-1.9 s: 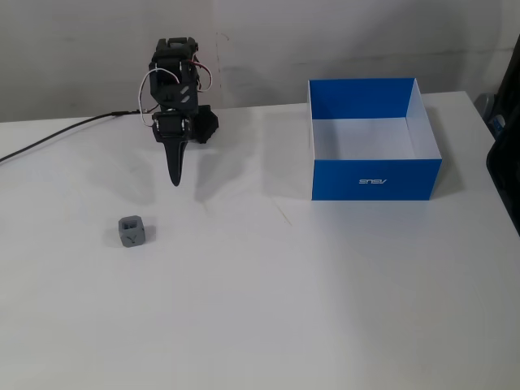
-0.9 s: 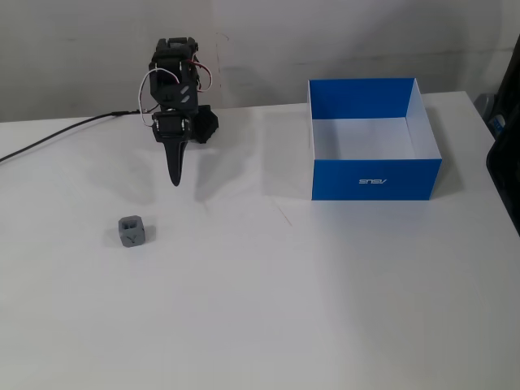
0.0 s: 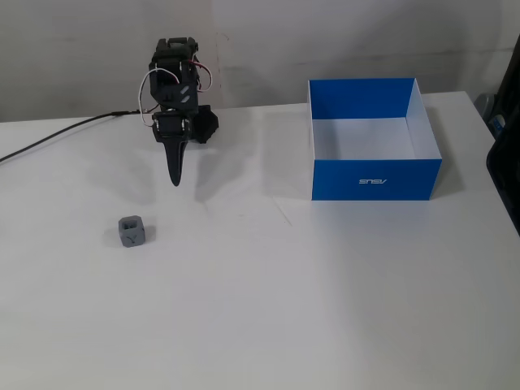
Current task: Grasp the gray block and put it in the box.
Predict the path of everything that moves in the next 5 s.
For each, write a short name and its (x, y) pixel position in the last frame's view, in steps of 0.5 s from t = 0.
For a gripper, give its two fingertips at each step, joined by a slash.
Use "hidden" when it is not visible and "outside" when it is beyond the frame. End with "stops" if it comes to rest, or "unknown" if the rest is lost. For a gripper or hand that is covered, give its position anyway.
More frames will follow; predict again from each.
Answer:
black robot gripper: (176, 185)/(176, 182) (172, 183)/(172, 179) (167, 180)/(167, 177) (148, 174)/(149, 170) (128, 181)/(129, 177) (118, 198)/(123, 188) (115, 215)/(123, 199) (119, 227)/(127, 208) (127, 235)/(134, 214) (131, 238)/(137, 217) (130, 239)/(136, 219)

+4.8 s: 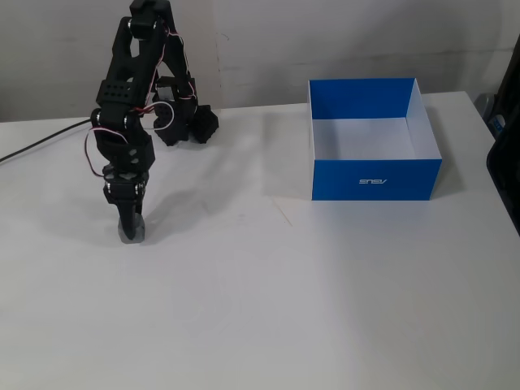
gray block: (132, 229) (130, 229) (138, 227) (199, 198) (285, 145) (339, 104) (349, 106) (345, 124) (343, 132) stops
black robot gripper: (131, 239)/(136, 219) (129, 239)/(134, 220) (137, 235)/(141, 217) (204, 203)/(198, 189) (296, 145)/(276, 138) (354, 98)/(327, 100) (352, 100)/(328, 104) (316, 127)/(305, 128) (270, 148)/(265, 147) (216, 166)/(214, 164) (163, 184)/(164, 180)

